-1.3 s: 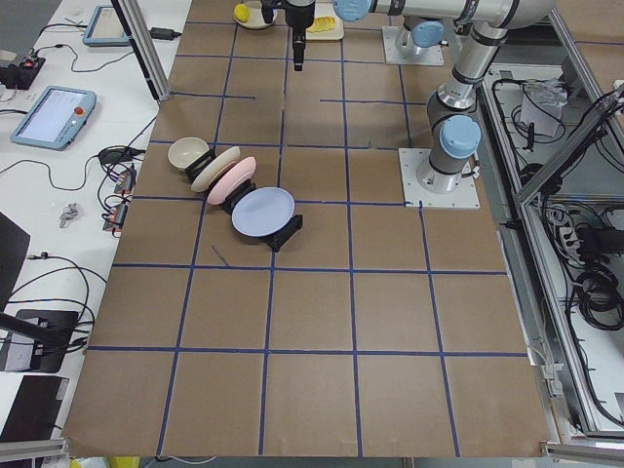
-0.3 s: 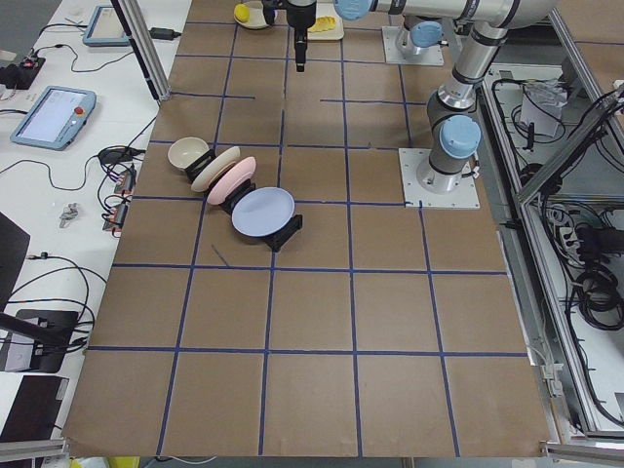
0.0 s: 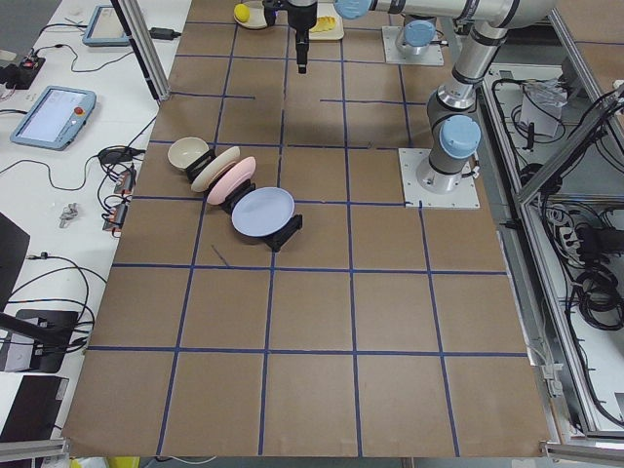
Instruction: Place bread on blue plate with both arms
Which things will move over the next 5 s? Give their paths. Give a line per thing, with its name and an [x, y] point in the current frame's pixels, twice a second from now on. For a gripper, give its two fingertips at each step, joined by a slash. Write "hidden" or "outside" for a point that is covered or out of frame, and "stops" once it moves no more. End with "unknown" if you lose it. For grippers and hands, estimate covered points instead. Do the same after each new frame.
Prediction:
blue plate: [263, 212] [263, 212] [263, 212] [263, 212] [263, 212] [263, 212] [263, 212] [263, 212] [267, 206] [272, 199] [283, 166]
robot's left gripper: [303, 73]/[303, 54] [299, 87]/[303, 68] [298, 123]/[302, 100] [289, 168]/[293, 142] [264, 218]/[270, 189] [253, 247]/[258, 218] [255, 251]/[259, 225] [258, 244]/[259, 230] [259, 234]/[259, 232] [264, 226]/[264, 224] [281, 191]/[281, 189]
robot's right gripper: outside [304, 4]/outside [314, 22]/[309, 12] [314, 25]/[310, 16] [314, 26]/[310, 17] [314, 25]/[313, 23] [311, 16]/[311, 15] outside outside outside outside

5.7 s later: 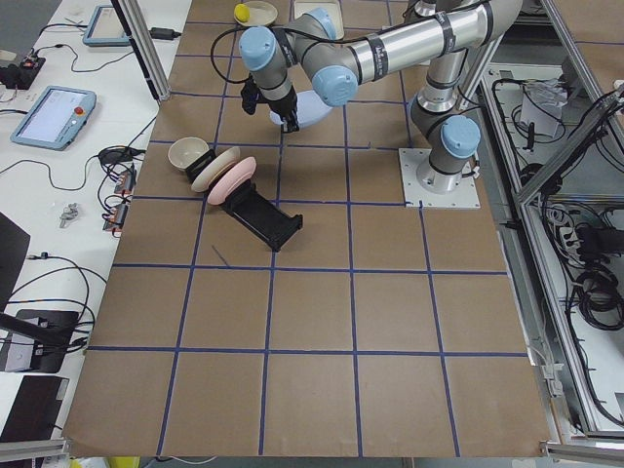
blue plate: [301, 109] [294, 91] [288, 80] [285, 85] [281, 89] stops
yellow bread: hidden hidden hidden hidden hidden [289, 36] [284, 59] [281, 69] [279, 77] [276, 86] [275, 91]
robot's left gripper: [296, 131]/[296, 129] [290, 104]/[290, 102] [278, 96]/[279, 95] [275, 97]/[275, 96] [270, 104]/[271, 100] [262, 112]/[266, 92] [282, 105]/[285, 85] [293, 82]/[295, 62] [299, 77]/[302, 58] stops
robot's right gripper: outside outside outside [287, 11]/[287, 10] [283, 27]/[283, 26] [279, 34]/[279, 33] [274, 56]/[274, 55] [274, 68]/[274, 67] [271, 78]/[271, 76] [268, 82]/[269, 78] [269, 82]/[269, 70]

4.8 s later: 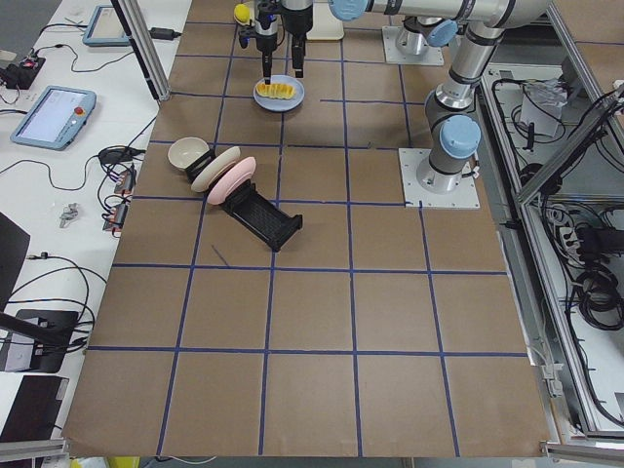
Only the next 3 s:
robot's right gripper: [269, 84]/[270, 74] [260, 65]/[260, 51] [253, 19]/[253, 4] outside outside outside outside

